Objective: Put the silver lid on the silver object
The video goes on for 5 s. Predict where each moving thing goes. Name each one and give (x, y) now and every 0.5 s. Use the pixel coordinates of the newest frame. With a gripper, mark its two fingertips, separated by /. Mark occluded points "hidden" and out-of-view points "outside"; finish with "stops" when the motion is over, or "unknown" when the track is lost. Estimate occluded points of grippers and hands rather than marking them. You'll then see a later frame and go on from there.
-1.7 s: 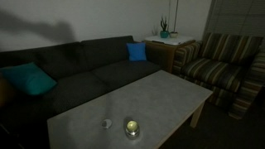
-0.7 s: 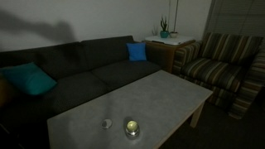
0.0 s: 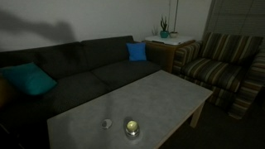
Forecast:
gripper: outside outside outside (85, 2)/(56, 4) (104, 16)/(83, 19) (113, 49)/(97, 47) (113, 44)/(96, 42) (113, 44)/(96, 43) (115, 57)/(98, 57) (119, 74)/(103, 74) (120, 73)/(104, 72)

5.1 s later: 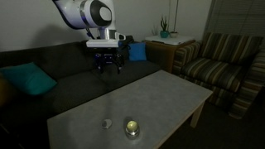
gripper: (119, 73)/(104, 73) (115, 91)/(100, 89) (112, 112)/(98, 110) (113, 111)/(99, 108) (111, 114)/(97, 111) (111, 119)/(99, 115) (111, 127)/(100, 120) (112, 126)/(102, 118) (113, 125)/(106, 116) (111, 126)/(107, 116) (111, 126)/(107, 116)

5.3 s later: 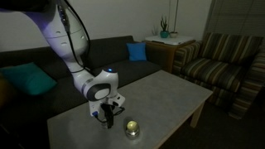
round silver lid: (107, 124) (107, 123) (107, 123) (106, 125) (105, 126) (103, 127) (100, 123) (97, 120) (95, 118) (96, 118) (99, 118)
gripper: (110, 127)/(107, 116) (110, 126)/(108, 118) (110, 126)/(108, 118) (114, 129)/(112, 121) (118, 134)/(115, 126) (109, 127)/(103, 121) (106, 121)/(99, 115) (104, 116)/(96, 111) (103, 116)/(96, 111) (103, 116)/(96, 111) (107, 116)/(100, 111)

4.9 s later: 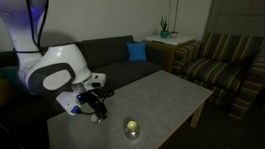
round silver lid: (97, 118) (111, 115) (121, 111) (120, 119) (120, 120) (125, 122) (130, 121) (132, 122) (132, 125) stops
gripper: (105, 116)/(98, 111) (119, 114)/(111, 108) (130, 111)/(122, 105) (128, 120)/(121, 113) (127, 123)/(121, 116) (131, 123)/(125, 116) (138, 125)/(132, 116) (137, 124)/(133, 114) (138, 129)/(134, 120) stops

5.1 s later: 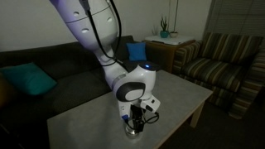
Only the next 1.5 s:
gripper: (137, 132)/(134, 119) (138, 132)/(134, 118) (137, 135)/(133, 120) (133, 134)/(128, 120)

